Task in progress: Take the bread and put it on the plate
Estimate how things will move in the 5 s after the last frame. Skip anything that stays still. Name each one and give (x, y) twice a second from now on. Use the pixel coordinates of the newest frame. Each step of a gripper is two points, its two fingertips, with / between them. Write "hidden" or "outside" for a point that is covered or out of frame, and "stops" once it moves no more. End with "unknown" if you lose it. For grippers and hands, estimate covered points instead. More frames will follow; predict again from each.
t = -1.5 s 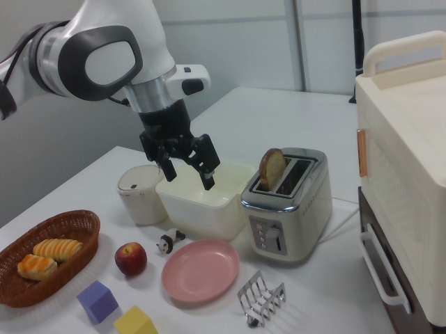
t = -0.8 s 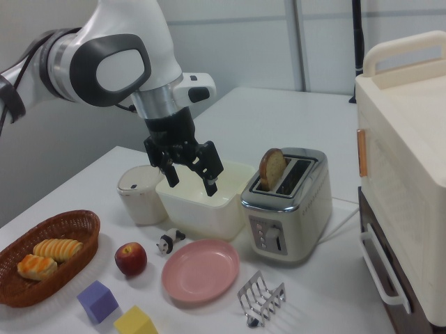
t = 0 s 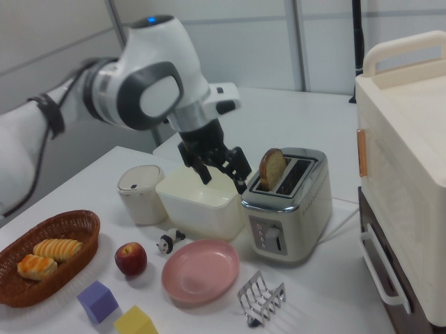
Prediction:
gripper: (242, 191)/(210, 182) (247, 188)/(216, 180) (258, 173)/(226, 167) (262, 175)/(231, 169) (263, 173)/(233, 166) (272, 167)/(241, 162) (267, 155)/(237, 152) (260, 166)/(231, 165) (266, 165)/(237, 164) (273, 173)/(244, 171) (280, 173)/(250, 170)

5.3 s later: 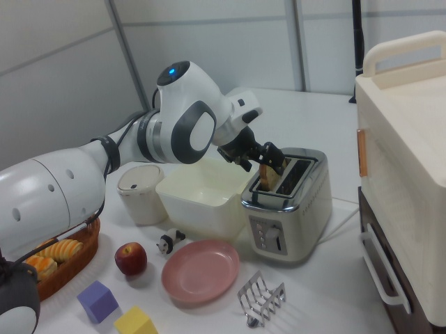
slice of bread: (274, 177) (274, 177) (275, 177) (278, 176) (280, 174) (277, 166) (265, 145) (253, 124) (232, 136) (206, 163) (184, 191)
gripper: (281, 172)/(252, 169) (284, 167)/(255, 166) (288, 172)/(260, 171) (279, 173)/(273, 173) (278, 172)/(274, 172) (274, 160)/(271, 159) (265, 131)/(262, 131) (246, 108)/(243, 108) (222, 119)/(219, 118) (183, 137)/(180, 137) (179, 175)/(175, 175)

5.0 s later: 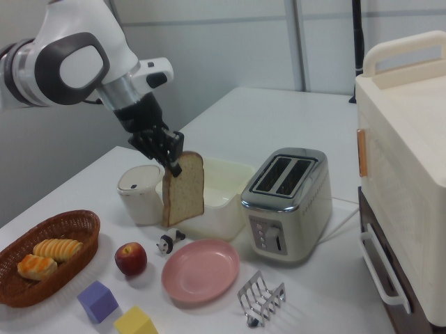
slice of bread: (183, 189) (186, 214) (192, 225) (198, 234) (200, 247) (201, 260) (201, 274) (195, 275) stops
gripper: (179, 173)/(175, 173) (183, 197)/(179, 197) (192, 214)/(189, 213) (197, 221)/(194, 220) (202, 225)/(199, 225) (210, 233)/(205, 232) (218, 232)/(195, 228) (221, 229)/(190, 225) (222, 228)/(191, 223) (219, 207)/(188, 204) (203, 201)/(172, 197)

